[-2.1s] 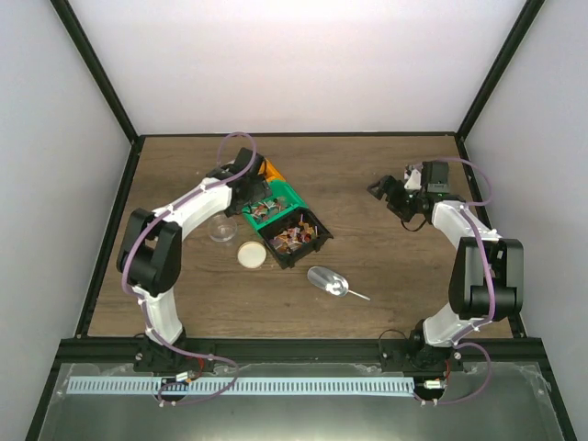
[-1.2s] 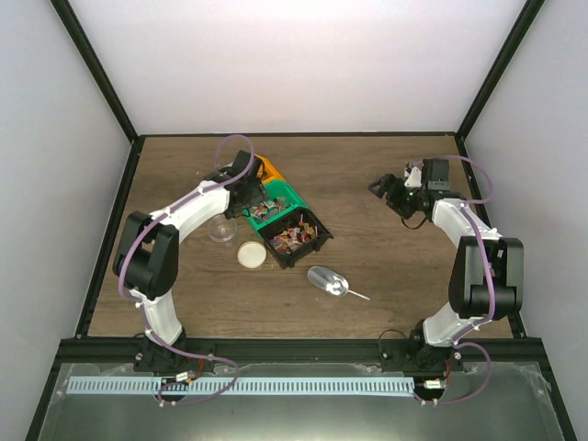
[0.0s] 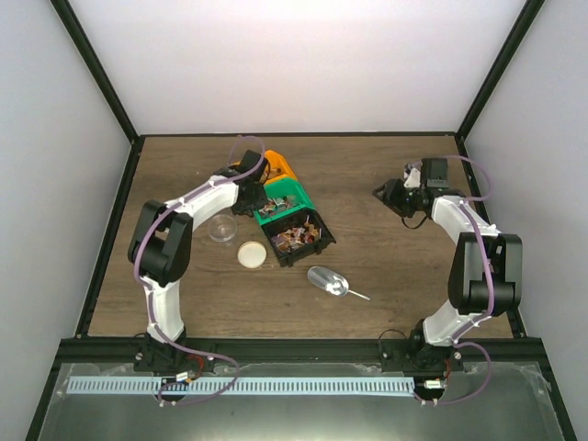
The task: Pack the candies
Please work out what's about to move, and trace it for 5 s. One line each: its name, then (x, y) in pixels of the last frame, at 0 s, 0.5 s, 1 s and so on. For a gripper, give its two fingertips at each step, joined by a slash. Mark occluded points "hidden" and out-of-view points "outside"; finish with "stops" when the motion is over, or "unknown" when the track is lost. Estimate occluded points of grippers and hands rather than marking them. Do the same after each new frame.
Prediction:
joined black, green and orange candy bins: (283, 201) (295, 199) (300, 199) (300, 199) (300, 199) (300, 199) (300, 199) (298, 198) (310, 194) (317, 198) (315, 198)
robot's left gripper: (250, 206)/(256, 204) (268, 190)/(275, 190) (263, 182)/(280, 180) (270, 188)/(287, 173) (291, 208)/(304, 190) (293, 210)/(304, 194) (281, 214)/(294, 195) (280, 220)/(291, 204) (285, 199)/(293, 191) (288, 192)/(297, 188) (279, 185)/(301, 180)
robot's right gripper: (375, 193)/(385, 201) (374, 193)/(384, 201) (373, 192)/(386, 202) (372, 193)/(386, 205) (374, 196)/(388, 208) (373, 198)/(388, 211) (371, 202)/(386, 214) (372, 202)/(386, 215) (370, 207)/(385, 220) (370, 207)/(383, 219) (376, 209)/(385, 221)

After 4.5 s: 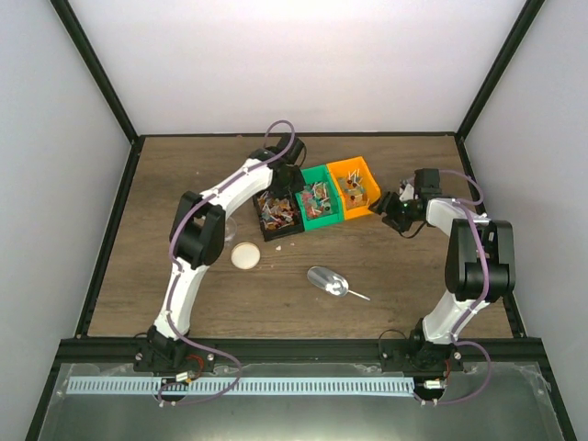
clear plastic jar: (222, 229) (222, 229) (222, 229) (222, 229) (222, 229) (220, 229) (219, 227) hidden hidden (174, 209) (176, 200)
round cream lid: (245, 255) (245, 255) (245, 255) (245, 255) (245, 255) (245, 255) (245, 255) (252, 259) (259, 264) stops
robot's left gripper: (288, 192)/(297, 188) (279, 185)/(301, 180) (256, 176)/(289, 172) (225, 220)/(250, 214) (229, 227)/(242, 224) (234, 229)/(237, 228) (233, 226)/(235, 225) (273, 229)/(277, 229) (258, 217)/(274, 215) (158, 190)/(189, 176) (150, 168)/(179, 157)
robot's right gripper: (371, 207)/(384, 219) (375, 208)/(384, 221) (390, 194)/(398, 208) (388, 201)/(397, 214) (388, 204)/(396, 217) (388, 204)/(396, 217) (388, 204)/(396, 217) (388, 204)/(396, 217) (387, 205)/(396, 218) (385, 208)/(394, 222) (385, 209)/(394, 223)

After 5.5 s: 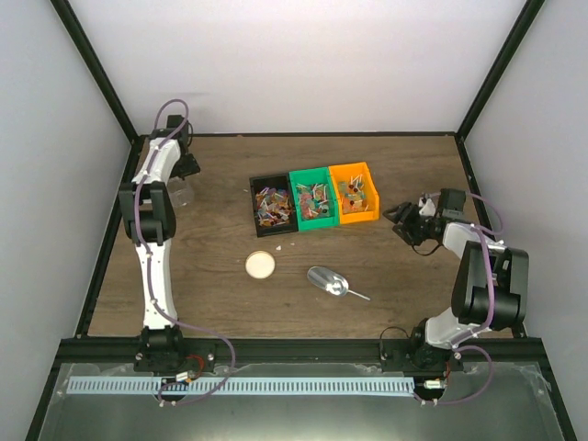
clear plastic jar: (179, 192) (186, 191) (193, 190) (197, 190) (201, 192) (221, 194) (267, 198) (291, 204) (302, 206) stops
robot's left gripper: (156, 183)/(184, 173) (161, 189)/(189, 179) (174, 183)/(203, 176) (181, 188)/(209, 181) (182, 192)/(208, 186) (209, 179)/(234, 176) (257, 187)/(278, 195) (289, 205)/(307, 218) (295, 204)/(313, 218) stops
robot's right gripper: (385, 213)/(394, 227) (384, 213)/(393, 227) (383, 216)/(392, 230) (383, 216)/(392, 231) (382, 218)/(391, 232) (360, 201)/(370, 213) (330, 192)/(340, 204) (311, 202)/(320, 212) (307, 209)/(313, 217) (309, 215)/(311, 216) (311, 217)/(312, 218)

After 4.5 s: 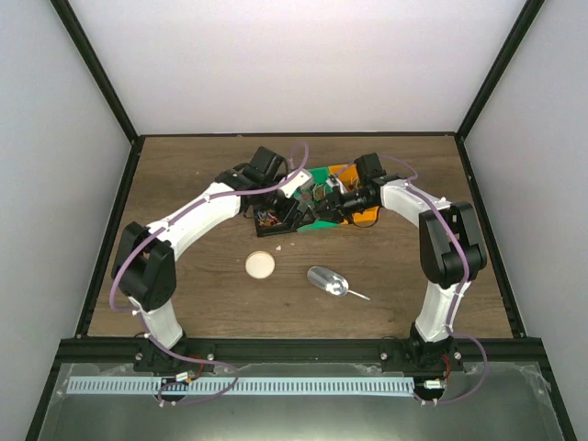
clear plastic jar: (305, 204) (305, 204) (306, 205) (309, 208) (315, 219) (330, 226) (340, 237) (344, 243) (345, 243) (333, 243) (313, 246)
robot's left gripper: (296, 205)/(313, 220) (296, 205)/(316, 222) (291, 204)/(312, 221) (284, 195)/(307, 211) (270, 183)/(296, 193) (268, 179)/(296, 189) (268, 179)/(296, 189) (268, 181)/(295, 191) (268, 183)/(295, 192) (268, 186)/(295, 194) (265, 193)/(293, 200)
robot's right gripper: (310, 215)/(311, 217) (311, 217)/(311, 218) (309, 215)/(310, 216) (316, 216)/(317, 216) (328, 225)/(329, 226) (349, 224)/(350, 224) (350, 232)/(355, 232) (349, 226)/(359, 226) (369, 235)/(375, 236) (350, 248)/(356, 248) (327, 242)/(334, 242)

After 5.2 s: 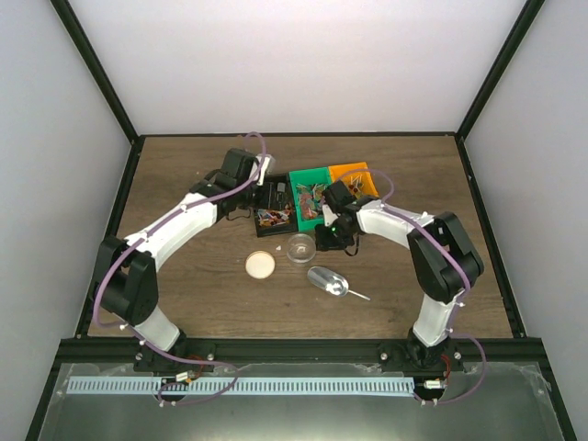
metal scoop: (333, 283) (333, 283) (333, 283) (333, 283) (333, 284) (333, 283) (333, 280) (339, 276) (337, 262) (330, 246) (328, 238)
robot's left gripper: (263, 192)/(291, 196) (276, 208)/(303, 214) (296, 257)/(321, 267) (293, 270)/(318, 279) (296, 277)/(318, 285) (305, 270)/(322, 277) (310, 274)/(316, 276) (322, 272)/(323, 272) (321, 259)/(322, 259) (313, 238)/(314, 238) (308, 230)/(309, 230)
robot's right gripper: (317, 247)/(324, 247) (348, 203)/(372, 208) (355, 213)/(372, 221) (354, 213)/(370, 220) (353, 214)/(369, 222) (351, 218)/(366, 226) (349, 217)/(364, 225) (349, 217)/(364, 225) (350, 213)/(365, 221) (347, 215)/(358, 223) (343, 224)/(350, 229)

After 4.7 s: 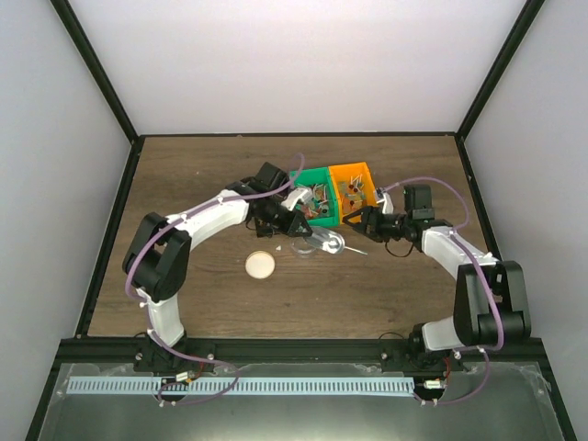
metal scoop: (329, 242) (327, 236) (326, 230) (325, 224) (329, 216) (334, 207) (338, 198) (351, 198) (364, 198) (367, 201) (362, 192)
robot's left gripper: (311, 234)/(311, 234) (306, 228)/(306, 228) (303, 224)/(304, 224) (304, 219)/(304, 219) (297, 218)/(297, 218) (295, 217)/(299, 218) (280, 198)/(291, 198) (271, 183)/(284, 184) (265, 183)/(279, 183) (261, 186)/(276, 186) (262, 189)/(277, 189)
robot's right gripper: (344, 219)/(353, 226) (342, 226)/(347, 230) (340, 227)/(344, 231) (339, 228)/(344, 234) (341, 231)/(342, 233) (340, 232)/(341, 234) (355, 209)/(358, 211) (370, 199)/(373, 202) (380, 198)/(383, 202) (380, 204)/(382, 207) (369, 197)/(372, 200)

